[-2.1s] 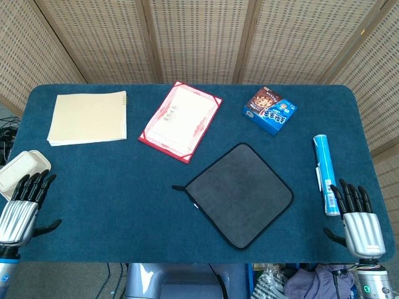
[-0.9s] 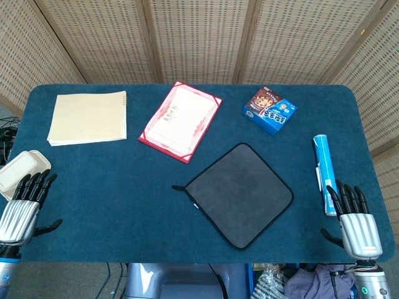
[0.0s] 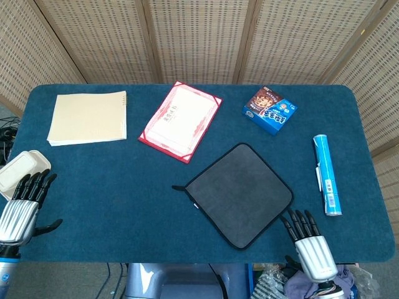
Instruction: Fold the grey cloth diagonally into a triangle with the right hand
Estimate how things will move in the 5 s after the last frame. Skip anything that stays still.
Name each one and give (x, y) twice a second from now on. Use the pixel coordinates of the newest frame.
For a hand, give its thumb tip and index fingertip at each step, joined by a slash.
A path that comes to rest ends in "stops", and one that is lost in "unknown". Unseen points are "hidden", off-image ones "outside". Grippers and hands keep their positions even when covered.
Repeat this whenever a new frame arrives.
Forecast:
right robot hand: (286, 257)/(281, 217) (265, 265)/(256, 230) (253, 262)/(246, 228) (246, 259)/(239, 226) (241, 256)/(235, 225) (240, 254)/(234, 223) (239, 254)/(233, 222) (236, 252)/(230, 221) (234, 249)/(229, 220) (237, 245)/(234, 223) (239, 243)/(237, 227)

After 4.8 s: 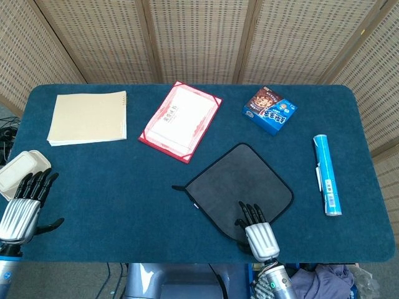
grey and green cloth: (239, 194) (239, 194) (239, 193) (239, 193) (239, 191) (239, 189) (239, 186) (239, 183) (239, 180) stops
right robot hand: (238, 244)/(236, 224) (239, 242)/(240, 232) (239, 240)/(240, 234) (239, 239)/(240, 234) (237, 229)/(238, 225) (237, 214)/(238, 209) (234, 199)/(235, 195) (234, 182)/(235, 178) (234, 173)/(235, 168) (234, 166)/(235, 162) (234, 161)/(235, 157)

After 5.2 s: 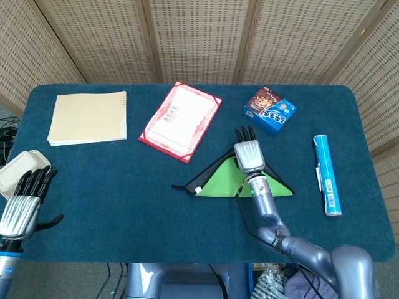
right robot hand: (235, 159)/(236, 156) (238, 157)/(238, 153) (238, 155)/(239, 151) (238, 154)/(239, 151) (241, 152)/(241, 148) (240, 153)/(240, 144) (242, 154)/(238, 129) (244, 154)/(240, 128) (243, 155)/(238, 130) (246, 158)/(241, 132) (258, 170)/(254, 141)

